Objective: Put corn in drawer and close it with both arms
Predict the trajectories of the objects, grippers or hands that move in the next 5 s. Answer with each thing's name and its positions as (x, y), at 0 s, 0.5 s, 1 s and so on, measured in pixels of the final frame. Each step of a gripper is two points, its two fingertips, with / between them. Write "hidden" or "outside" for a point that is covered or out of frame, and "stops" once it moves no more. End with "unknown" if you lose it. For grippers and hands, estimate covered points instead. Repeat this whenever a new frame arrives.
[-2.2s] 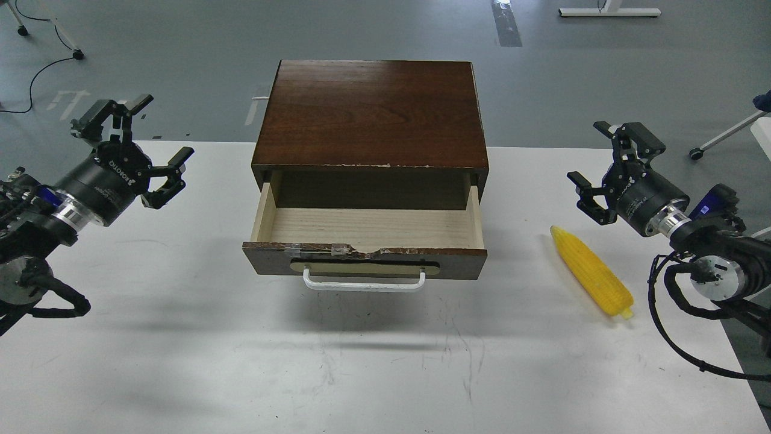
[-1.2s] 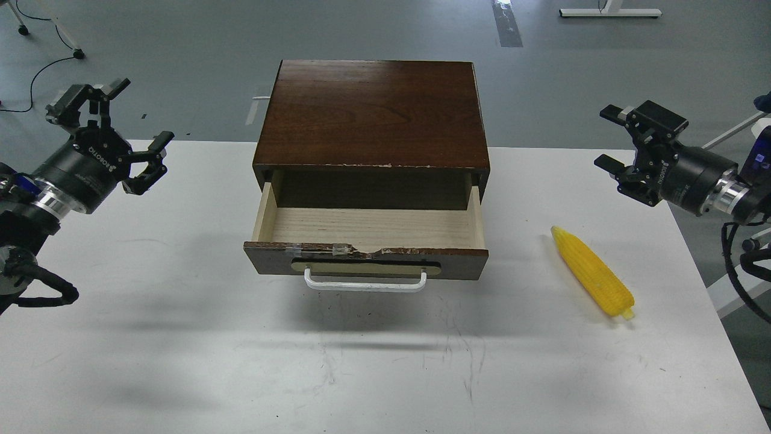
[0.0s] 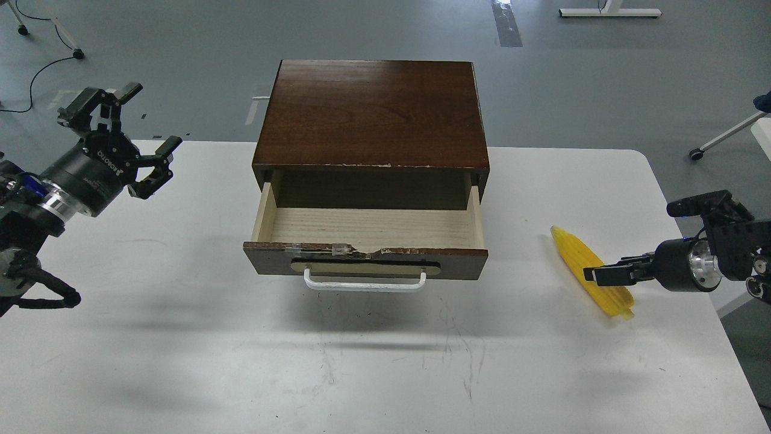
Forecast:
yellow corn cob: (593, 272) (594, 258) (564, 86) (379, 130) (372, 189) (369, 220) (371, 231) (373, 236) (373, 236) (373, 236) hidden
robot's left gripper: (133, 91)/(174, 140) (131, 90)/(173, 139) (130, 85)/(172, 135) (121, 80)/(165, 131) (113, 75)/(158, 127) (112, 75)/(157, 127) (111, 74)/(156, 126) (109, 73)/(154, 125) (137, 18)/(176, 78) (436, 136)/(425, 134) (486, 377)/(473, 330)
robot's right gripper: (581, 267)/(615, 260) (586, 262)/(590, 261) (545, 75)/(551, 72) (382, 149)/(385, 141) (374, 213)/(377, 202) (370, 240)/(382, 201) (342, 189)/(365, 143) (472, 1)/(499, 28) (632, 93)/(616, 140) (645, 138)/(621, 184) (643, 152)/(621, 197)

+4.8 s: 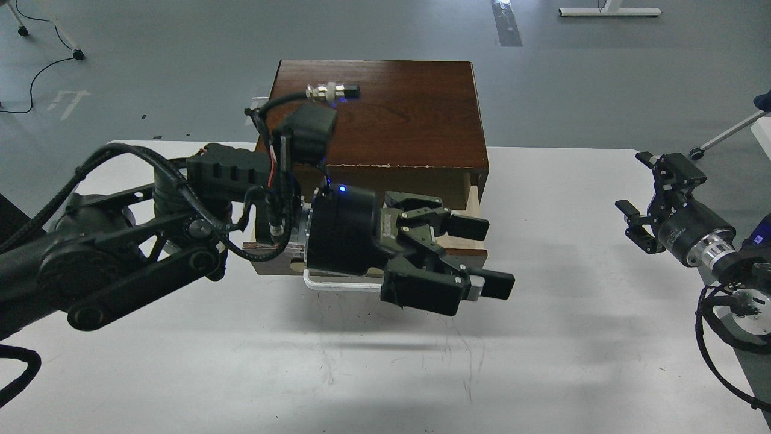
yellow corn cob: hidden (373, 236) (373, 236) (373, 236) (373, 236) (373, 236) (373, 231) (372, 221) (372, 213) (372, 202) (372, 198)
wooden drawer with white handle: (366, 233) (366, 233) (366, 233) (366, 233) (366, 233) (366, 233) (366, 229) (366, 221) (366, 214) (367, 206) (367, 202)
robot's left gripper: (503, 307)/(485, 260) (465, 398)/(465, 398) (398, 351)/(398, 351) (382, 319)/(382, 319) (372, 310)/(372, 310) (369, 311)/(369, 311) (369, 303)/(369, 303) (365, 287)/(365, 287) (364, 277)/(364, 277) (359, 263)/(359, 263) (363, 257)/(363, 257)
robot's right gripper: (644, 149)/(620, 194) (643, 156)/(621, 201) (643, 159)/(621, 203) (639, 161)/(617, 206) (631, 165)/(610, 208) (631, 166)/(610, 210) (630, 170)/(609, 213) (627, 173)/(606, 216) (620, 178)/(599, 222) (619, 180)/(598, 223) (619, 185)/(598, 227)

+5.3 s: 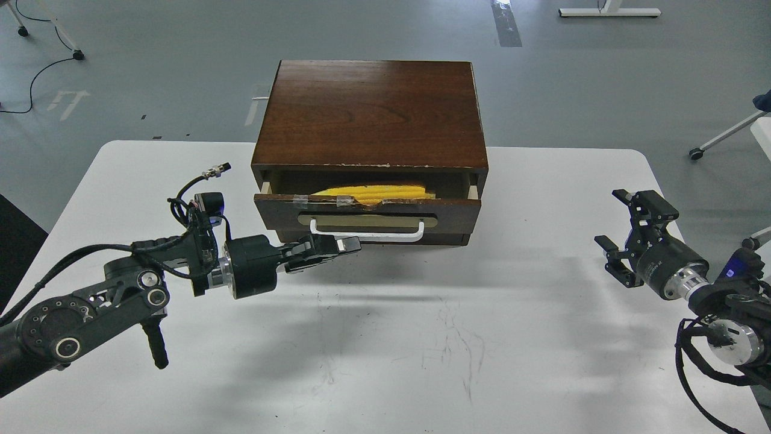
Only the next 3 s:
wooden drawer with white handle: (367, 199) (369, 189) (370, 183) stops
robot's left gripper: (359, 252)/(359, 252) (353, 239)/(353, 239) (350, 226)/(350, 226) (351, 216)/(351, 216) (329, 192)/(324, 221) (136, 39)/(186, 99) (88, 99)/(144, 146)
robot's right gripper: (619, 187)/(599, 230) (620, 191)/(600, 233) (620, 191)/(600, 233) (620, 191)/(600, 233) (621, 192)/(601, 235) (624, 175)/(601, 218) (625, 146)/(594, 189)

